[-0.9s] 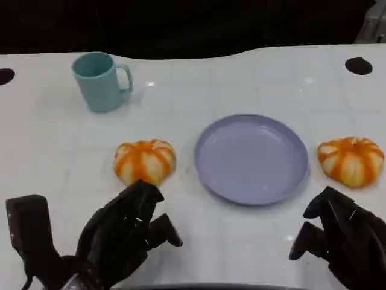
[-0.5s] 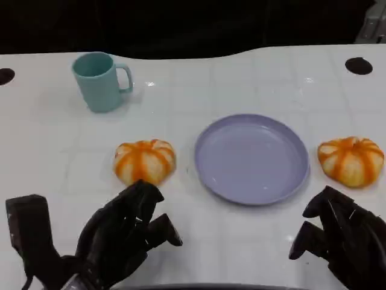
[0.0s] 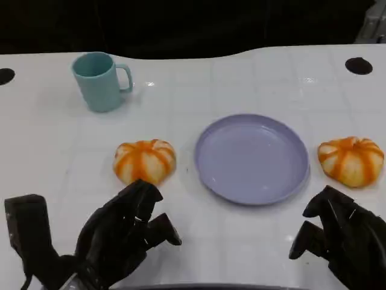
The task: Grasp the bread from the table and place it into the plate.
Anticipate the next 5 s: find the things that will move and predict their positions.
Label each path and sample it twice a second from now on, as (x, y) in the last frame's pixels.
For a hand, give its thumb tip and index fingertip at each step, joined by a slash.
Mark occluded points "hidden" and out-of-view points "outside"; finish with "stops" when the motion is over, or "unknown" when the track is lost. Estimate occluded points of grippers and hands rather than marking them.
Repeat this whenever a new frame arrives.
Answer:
orange striped bread bun: (145, 163) (145, 163) (145, 163) (145, 163) (145, 163) (145, 163) (145, 162) (142, 162) (140, 157) (159, 131) (177, 105)
left robot hand: (179, 243)/(160, 198) (173, 218)/(182, 176) (168, 208)/(179, 164) (164, 197)/(176, 152) (160, 187)/(173, 140) (157, 183)/(174, 142) (153, 182)/(169, 146) (149, 181)/(168, 150) (145, 178)/(165, 150) (162, 155)/(182, 125) (179, 132)/(200, 99)
right robot hand: (292, 256)/(305, 214) (290, 256)/(304, 213) (290, 254)/(304, 212) (289, 253)/(304, 211) (289, 251)/(303, 210) (289, 254)/(303, 211) (292, 257)/(306, 215) (297, 260)/(312, 217) stops

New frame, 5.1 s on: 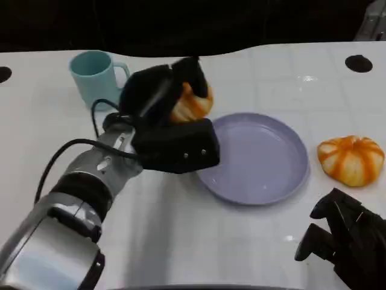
orange striped bread bun: (181, 100) (217, 118) (241, 135) (242, 152) (243, 173) stops
left robot hand: (182, 127)/(204, 94) (219, 141)/(243, 111) (244, 156)/(268, 128) (248, 163)/(271, 130) (251, 162)/(274, 118) (252, 141)/(269, 94) (243, 132)/(245, 97) (210, 182)/(201, 141) (182, 217)/(161, 173) (180, 234)/(159, 190) (179, 245)/(158, 199)
right robot hand: (298, 259)/(312, 216) (295, 260)/(309, 218) (292, 263)/(305, 221) (289, 264)/(302, 222) (289, 263)/(302, 221) (290, 262)/(304, 220) (291, 259)/(304, 217) (290, 259)/(303, 216) (290, 257)/(303, 214) (292, 258)/(306, 215) (293, 259)/(307, 216)

